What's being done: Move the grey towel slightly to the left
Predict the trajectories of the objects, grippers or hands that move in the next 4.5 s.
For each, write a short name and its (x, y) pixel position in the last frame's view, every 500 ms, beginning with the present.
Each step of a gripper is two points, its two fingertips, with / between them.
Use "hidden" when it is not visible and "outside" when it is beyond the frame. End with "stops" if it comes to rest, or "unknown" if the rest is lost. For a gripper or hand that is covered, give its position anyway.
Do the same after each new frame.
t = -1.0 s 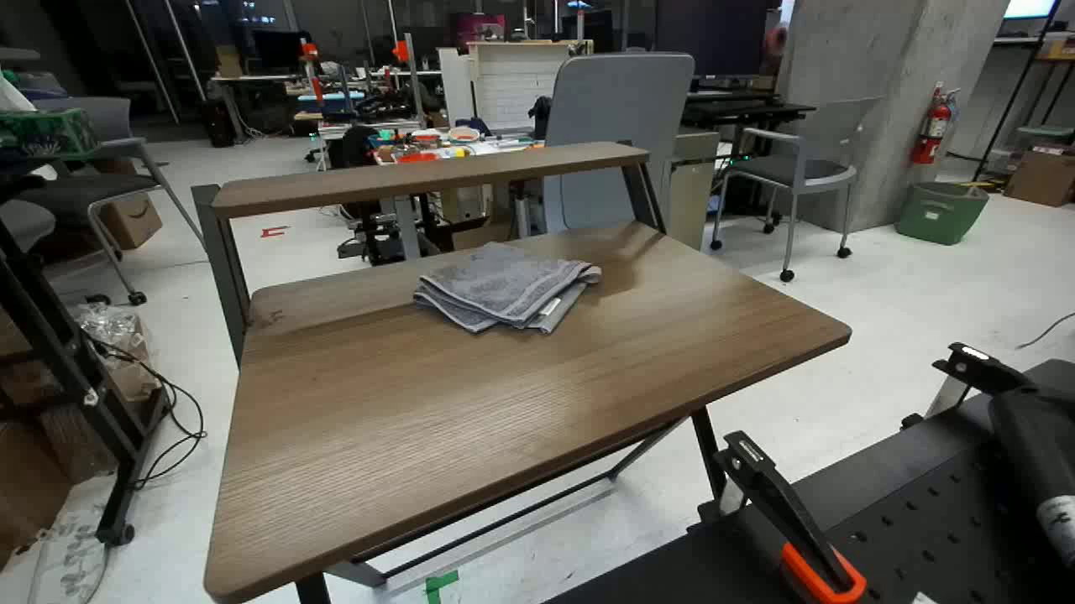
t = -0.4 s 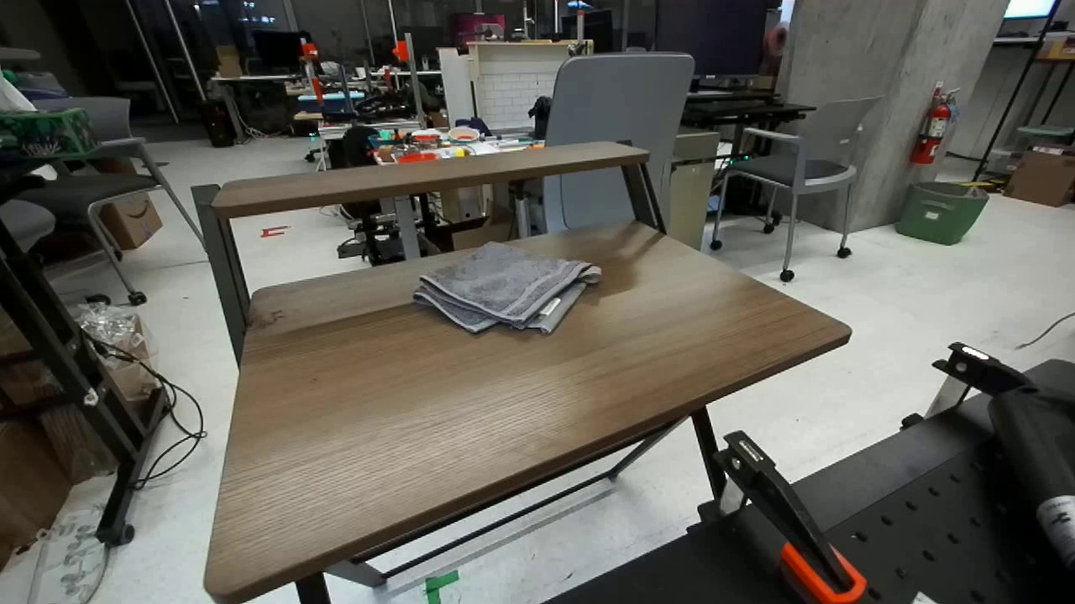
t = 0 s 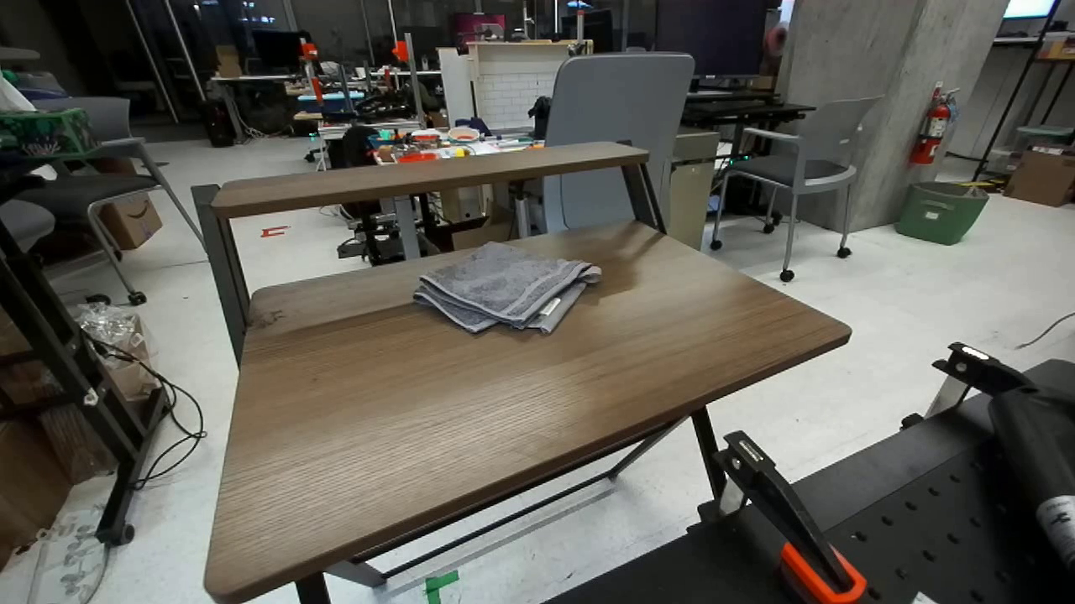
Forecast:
grey folded towel: (507, 287) (507, 287) (507, 287) (507, 287) (507, 287) (507, 287) (507, 287) (543, 290) (600, 296) (684, 307)
gripper: outside (1024, 56)/(935, 62) (809, 174)/(721, 186) (669, 220)/(594, 227) (596, 229)/(529, 229) (573, 259)/(511, 258) (571, 277)/(511, 276) (591, 279)/(531, 279) (660, 290)/(599, 294) (752, 289)/(683, 295)

